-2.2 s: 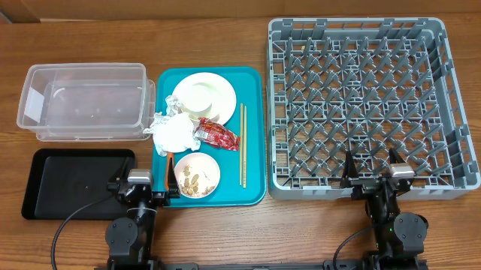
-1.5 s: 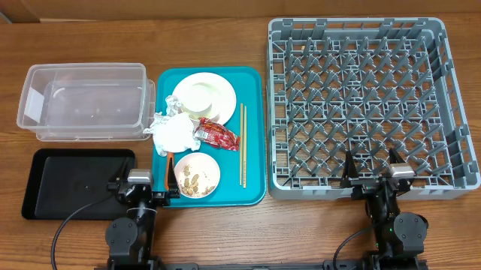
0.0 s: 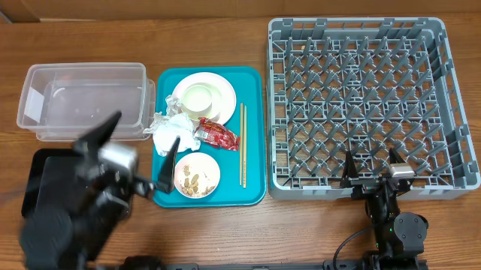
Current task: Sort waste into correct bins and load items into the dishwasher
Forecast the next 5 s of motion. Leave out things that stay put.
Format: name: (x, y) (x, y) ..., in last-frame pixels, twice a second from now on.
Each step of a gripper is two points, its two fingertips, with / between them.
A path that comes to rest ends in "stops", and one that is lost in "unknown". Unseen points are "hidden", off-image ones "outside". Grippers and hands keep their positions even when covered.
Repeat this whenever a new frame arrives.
red snack wrapper: (217, 135) (217, 135) (217, 135) (218, 135) (218, 135) (219, 136) (173, 118) (114, 97) (104, 109) stops
robot's left gripper: (122, 110)/(176, 133) (152, 82)/(192, 99) (178, 114)/(199, 117) (194, 124)/(213, 128) (198, 120)/(212, 123) (206, 120)/(206, 120) (197, 110)/(197, 110) (90, 93)/(90, 93) (70, 104)/(96, 89) (132, 106)/(155, 99) (169, 123)/(191, 122)

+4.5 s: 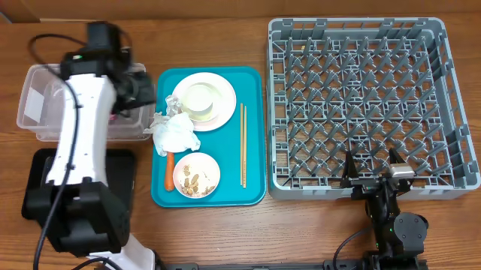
large white napkin: (176, 133) (176, 133) (175, 134) (172, 129) (158, 99) hidden (115, 105) stops
robot's left gripper: (132, 106)/(155, 99) (169, 123)/(191, 122) (179, 138)/(198, 136) (182, 142)/(182, 142) (163, 92)/(163, 92) (87, 85)/(87, 85) (85, 94)/(106, 84) (128, 95)/(155, 93) (162, 95)/(183, 104) (164, 95)/(178, 108) (168, 103)/(180, 115)

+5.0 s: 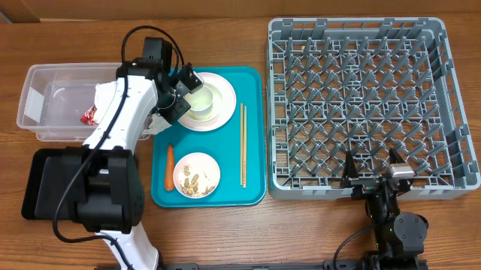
small crumpled white paper: (163, 116) (163, 116) (157, 108) (139, 93) (76, 102) (68, 108) (64, 109) stops
robot's left gripper: (168, 103)/(181, 115) (172, 109)/(172, 109) (169, 103)/(169, 103) (145, 69)/(145, 69) (59, 83)/(59, 83) (39, 98)/(65, 83) (68, 103)/(102, 87) (161, 110)/(197, 111) (210, 146)/(238, 153) (215, 172)/(234, 174) (214, 180)/(229, 182)

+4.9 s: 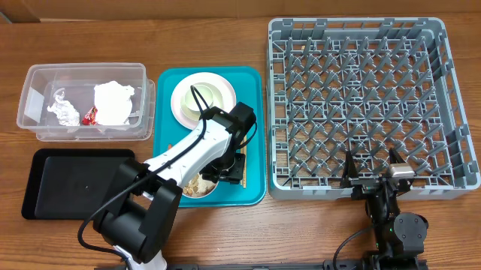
pale pink bowl: (197, 175) (197, 175) (196, 171) (182, 148) (126, 142) (92, 155) (73, 163) (66, 169) (61, 171) (63, 158) (65, 151)
rice and peanut scraps: (196, 179) (196, 179) (195, 175) (182, 153) (126, 147) (92, 160) (74, 169) (71, 181) (72, 193) (78, 192) (84, 189)
robot's left gripper: (215, 180)/(230, 182) (216, 176)/(221, 176) (218, 176)/(218, 176) (209, 147)/(210, 147) (138, 133)/(138, 133) (101, 141)/(101, 141) (84, 146)/(84, 146) (70, 156)/(70, 156) (62, 163)/(62, 163) (67, 154)/(67, 154) (69, 150)/(69, 150)

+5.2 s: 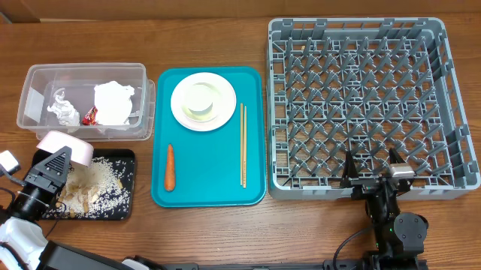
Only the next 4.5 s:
pale pink bowl: (65, 149) (67, 148) (79, 156) (138, 153) (196, 151) (209, 154) (210, 159) stops
robot's left gripper: (69, 149)/(69, 149) (70, 148)/(70, 148) (72, 154)/(72, 154) (120, 116)/(120, 116) (229, 144)/(229, 144) (225, 163)/(228, 163) (200, 130)/(227, 134) (154, 125)/(172, 124) (157, 138)/(174, 136) (161, 156)/(177, 152)

